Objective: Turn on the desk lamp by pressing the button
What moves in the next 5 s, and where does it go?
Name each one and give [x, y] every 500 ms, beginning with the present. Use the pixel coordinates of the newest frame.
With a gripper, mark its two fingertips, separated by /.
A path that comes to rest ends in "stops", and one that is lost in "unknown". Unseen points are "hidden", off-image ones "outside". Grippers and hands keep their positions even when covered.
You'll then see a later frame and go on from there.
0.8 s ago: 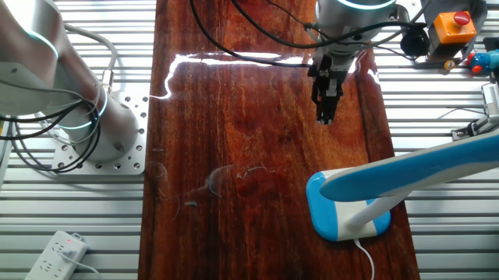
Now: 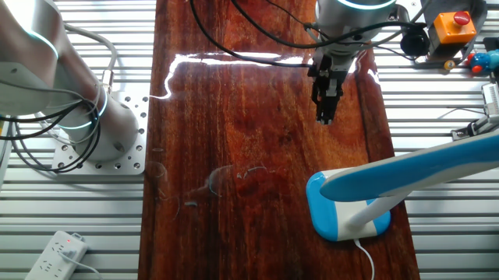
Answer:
gripper: [317, 79]/[320, 120] [317, 79]/[320, 120] [317, 79]/[320, 120] [316, 79]/[321, 119] [315, 94]/[320, 111] [316, 99]/[319, 106] [315, 95]/[321, 111] [314, 93]/[325, 116] [322, 100]/[336, 128] [330, 114]/[349, 144] [337, 128]/[357, 157]

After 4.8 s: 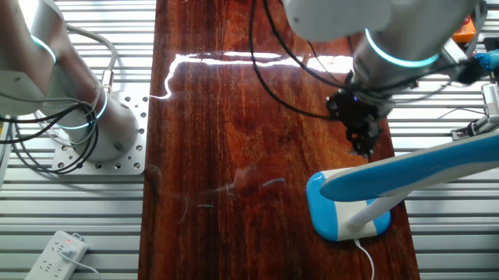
gripper: [334, 123]/[353, 153] [338, 132]/[358, 161] [338, 132]/[359, 160] [331, 134]/[351, 162] [331, 138]/[351, 166] [328, 144]/[347, 170] [324, 149]/[344, 174] [324, 152]/[344, 177] [323, 153]/[344, 178] [323, 152]/[344, 177] [325, 138]/[344, 165]

